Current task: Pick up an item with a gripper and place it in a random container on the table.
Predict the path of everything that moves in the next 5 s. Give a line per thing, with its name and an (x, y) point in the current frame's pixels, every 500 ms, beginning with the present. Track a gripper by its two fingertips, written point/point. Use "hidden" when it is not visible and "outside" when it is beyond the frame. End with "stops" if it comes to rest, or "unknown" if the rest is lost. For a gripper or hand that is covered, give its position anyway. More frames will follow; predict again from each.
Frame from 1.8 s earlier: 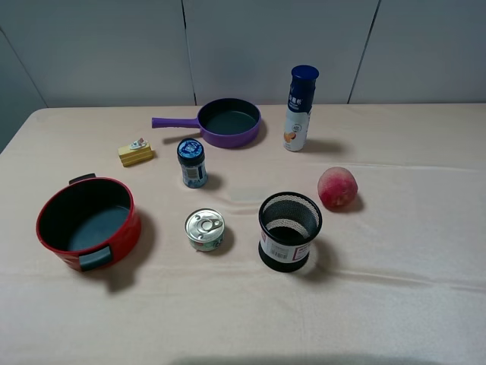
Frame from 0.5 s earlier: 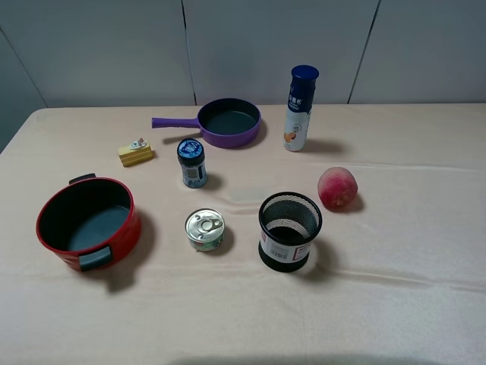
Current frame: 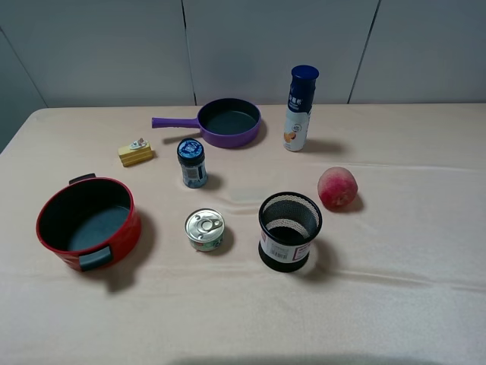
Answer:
black robot gripper: outside outside outside outside outside (435, 66)/(448, 50) (380, 56)/(396, 36) (347, 52)/(362, 32) (323, 53)/(338, 32) (299, 55)/(314, 33) (284, 71)/(299, 47)

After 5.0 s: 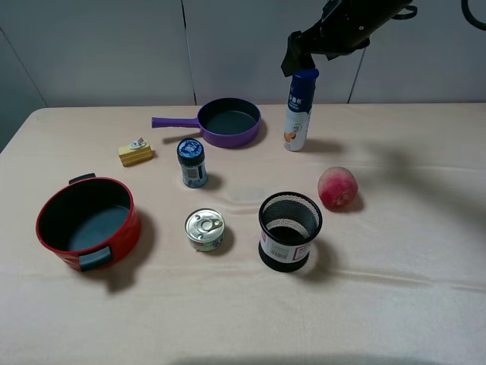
blue and white yogurt bottle: (300, 109) (300, 109) (300, 109) (300, 109) (300, 109) (300, 109) (299, 108) (297, 105) (298, 103) (298, 100) (275, 84)
black robot gripper: (284, 71)/(299, 47) (282, 88)/(298, 61) (281, 100)/(297, 71) (280, 112)/(296, 82) (279, 114)/(296, 84) (279, 114)/(296, 84) (282, 110)/(295, 86) (285, 104)/(293, 89) (286, 101)/(293, 86) (285, 98)/(293, 83) (263, 85)/(271, 69)

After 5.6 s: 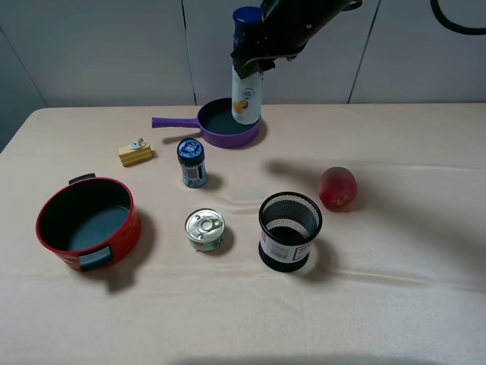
blue and white yogurt bottle: (248, 66) (188, 87) (131, 103) (101, 100) (68, 101) (47, 132) (46, 165) (53, 177) (60, 190) (66, 200) (76, 203)
black robot gripper: (237, 70)/(245, 52) (174, 95)/(183, 72) (110, 118)/(124, 90) (77, 123)/(94, 90) (37, 122)/(59, 91) (13, 157)/(40, 124) (14, 195)/(41, 159) (24, 208)/(48, 170) (34, 220)/(54, 182) (42, 230)/(59, 192) (36, 227)/(55, 186)

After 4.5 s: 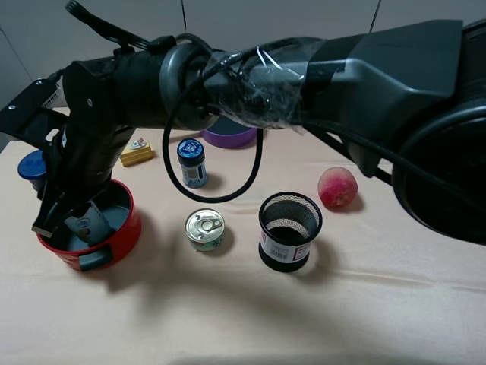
blue and white yogurt bottle: (66, 200) (76, 203) (72, 202) stops
black robot gripper: (42, 230)/(59, 192) (36, 227)/(55, 186) (36, 227)/(53, 181) (37, 227)/(54, 182) (48, 226)/(63, 181) (66, 209)/(83, 171) (120, 192)/(138, 159) (182, 175)/(201, 147) (245, 161)/(270, 134) (309, 158)/(347, 131) (372, 172)/(418, 149)

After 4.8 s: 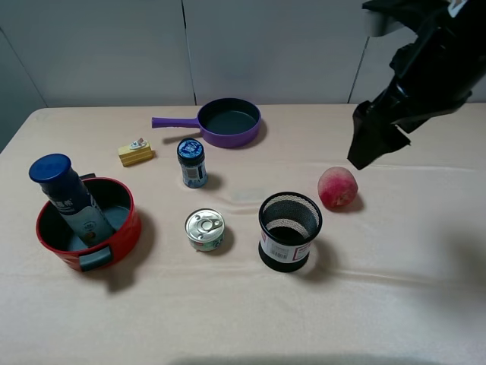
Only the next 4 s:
black robot gripper: (355, 166)/(404, 142) (407, 184)/(449, 163) (454, 202)/(484, 183) (469, 213)/(484, 195) outside outside outside outside outside

